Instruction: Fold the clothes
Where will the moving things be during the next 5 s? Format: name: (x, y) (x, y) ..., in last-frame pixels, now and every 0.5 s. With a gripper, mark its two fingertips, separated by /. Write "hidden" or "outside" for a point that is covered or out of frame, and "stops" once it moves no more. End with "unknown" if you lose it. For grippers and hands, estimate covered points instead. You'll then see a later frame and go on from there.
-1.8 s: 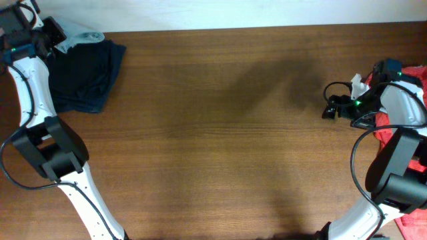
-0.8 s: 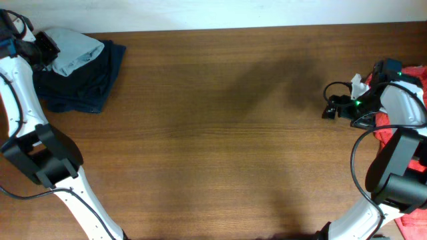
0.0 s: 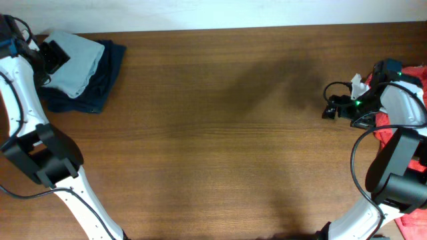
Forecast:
robot's left gripper: (48, 78)/(70, 58) (43, 51)/(43, 51) (61, 76)/(61, 76) (60, 80)/(60, 80) (69, 53)/(69, 53) (103, 62)/(103, 62) (100, 58)/(100, 58) (77, 28)/(77, 28) (77, 43)/(77, 43) (66, 38)/(66, 38) (53, 63)/(53, 63)

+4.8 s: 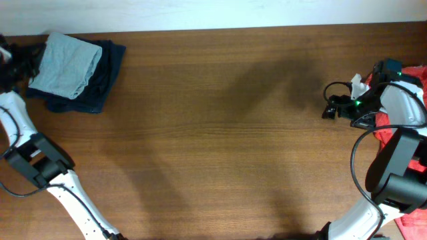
robot's left gripper: (47, 48)/(47, 48) (58, 63)/(58, 63) (60, 25)/(60, 25) (101, 29)/(101, 29) (103, 17)/(103, 17) outside (167, 11)/outside stops

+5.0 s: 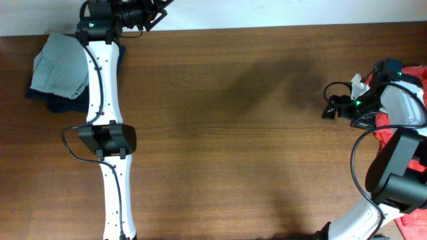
robot's right gripper: (323, 116)/(350, 125) (323, 116)/(350, 125) (323, 116)/(350, 125) (323, 116)/(350, 125) (315, 96)/(347, 98) (302, 122)/(344, 104) (343, 226)/(396, 199) (308, 165)/(353, 149) (295, 143)/(334, 132) (296, 145)/(333, 136) (293, 147)/(328, 139)

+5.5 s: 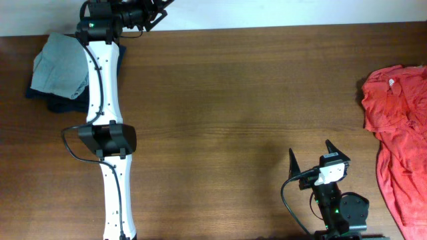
robot's left gripper: (167, 12)/outside (167, 12)/outside (167, 12)/outside (172, 14)/outside outside (99, 41)/(127, 10) (73, 56)/(105, 26) (76, 44)/(108, 15) (99, 62)/(127, 39) (101, 114)/(127, 91) (100, 133)/(124, 114)

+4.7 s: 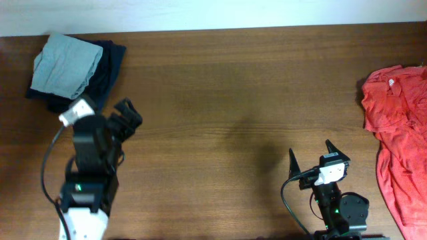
robot's left gripper: (101, 126)/(126, 104) (101, 136)/(124, 118) (105, 147)/(128, 130) (109, 157)/(131, 142) (101, 157)/(132, 146) (105, 154)/(141, 151) stops

